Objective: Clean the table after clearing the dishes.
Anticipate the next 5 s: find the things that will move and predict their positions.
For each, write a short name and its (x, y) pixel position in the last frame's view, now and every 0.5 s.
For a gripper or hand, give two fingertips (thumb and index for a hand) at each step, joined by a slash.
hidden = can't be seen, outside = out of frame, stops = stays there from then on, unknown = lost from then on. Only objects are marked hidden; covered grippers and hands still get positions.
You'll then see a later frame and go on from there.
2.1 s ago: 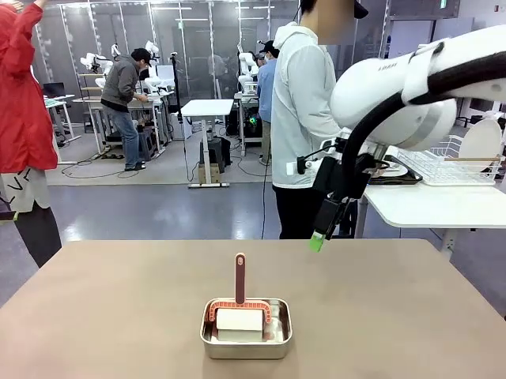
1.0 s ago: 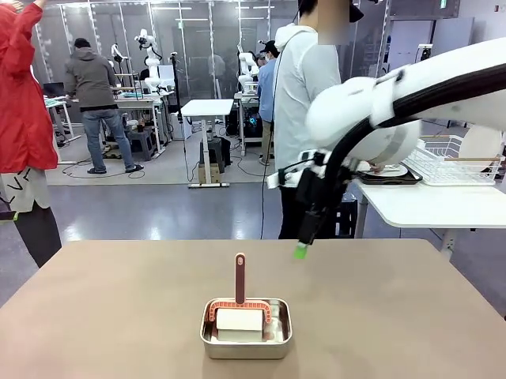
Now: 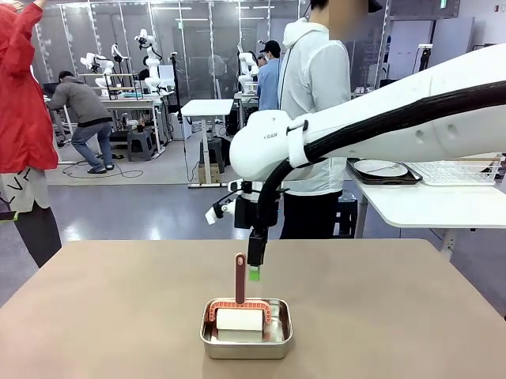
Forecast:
pink lint roller: (240, 305) (240, 305) (240, 305) (240, 305) (240, 294) (240, 283) (279, 259) (311, 246) (317, 254) (323, 262) (326, 270)
robot's right gripper: (258, 265)/(252, 280) (244, 272)/(239, 287) (243, 279)/(240, 289) (241, 284)/(240, 285) (240, 283)/(240, 285) (241, 268)/(239, 271) (276, 223)/(271, 225) (338, 234)/(331, 232) (339, 238)/(332, 235) (339, 245)/(333, 242) (340, 260)/(334, 256)

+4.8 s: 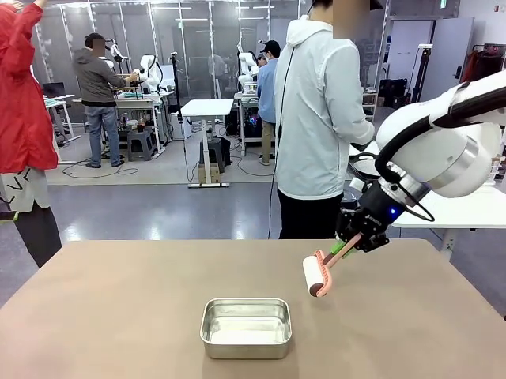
pink lint roller: (327, 267) (325, 274) (352, 278) (386, 280) (420, 283) (439, 280) (451, 263) (456, 244) (458, 248) (458, 247) (434, 226)
white plate: (380, 168) (380, 168) (380, 168) (380, 168) (380, 168) (380, 168) (380, 168) (380, 168) (376, 162) (366, 145) (366, 143)
metal fork: hidden hidden hidden hidden hidden hidden (414, 129) (413, 139) (414, 141) (414, 141) hidden
dark grey dishcloth: (360, 144) hidden hidden hidden (360, 137) (357, 135) (356, 133) hidden hidden (377, 127) (379, 132)
human hand on the left: outside (370, 116)/(372, 119) (370, 119)/(372, 122) (370, 122)/(372, 126) (369, 126)/(372, 130) (392, 119)/(394, 124) (407, 120)/(409, 127) (401, 145)/(397, 154) (393, 167)/(385, 177) outside outside
robot's right gripper: (341, 257)/(334, 253) (339, 264)/(333, 259) (344, 274)/(339, 269) (376, 274)/(371, 270) (431, 270)/(424, 267) (458, 266)/(450, 264) (464, 239)/(455, 238) (468, 228)/(459, 227) stops

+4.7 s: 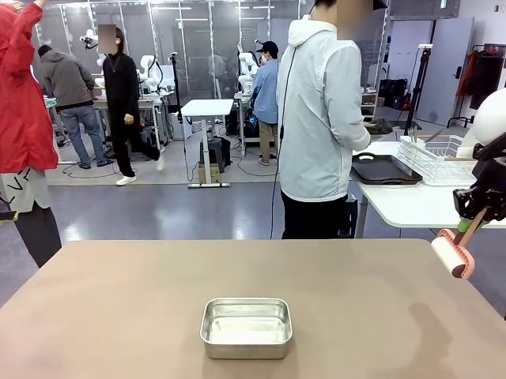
pink lint roller: (458, 247) (418, 213) (364, 203) (288, 231) (254, 268) (250, 279) (247, 284) (243, 292) (242, 301) stops
white plate: (362, 139) (368, 145) (373, 149) (377, 149) (378, 148) hidden hidden hidden hidden (470, 146) (470, 146)
dark grey dishcloth: (377, 127) (380, 135) (382, 139) (384, 140) hidden hidden hidden hidden hidden hidden hidden
robot's right gripper: (468, 229)/(460, 228) (452, 208)/(444, 209) (358, 170)/(352, 175) (266, 209)/(263, 215) (254, 247)/(253, 254) (250, 260)/(248, 266) (250, 259)/(248, 265) (243, 273)/(242, 279) (241, 284)/(240, 289) (243, 285)/(242, 289) (247, 269)/(245, 289)

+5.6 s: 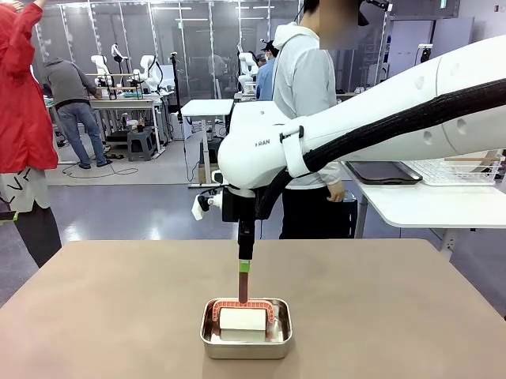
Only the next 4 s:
human hand on the left: (343, 196)/(336, 201) (321, 195)/(314, 201) (298, 194)/(292, 201) (262, 202)/(256, 209) (225, 211)/(221, 217) (202, 219)/(198, 226) (230, 227)/(225, 234) (212, 232)/(207, 239) (198, 235)/(194, 242)
human hand on the right: outside outside (324, 187)/(327, 192) (306, 200)/(309, 205) (287, 213)/(290, 219) (277, 225)/(280, 231) (303, 231)/(307, 237) (293, 234)/(297, 240) (282, 236)/(287, 242)
robot's right gripper: (246, 248)/(243, 269) (246, 238)/(244, 260) (246, 238)/(244, 260) (246, 238)/(244, 260) (244, 235)/(239, 254) (275, 193)/(267, 185) (411, 202)/(415, 176) (500, 236)/(504, 203) outside

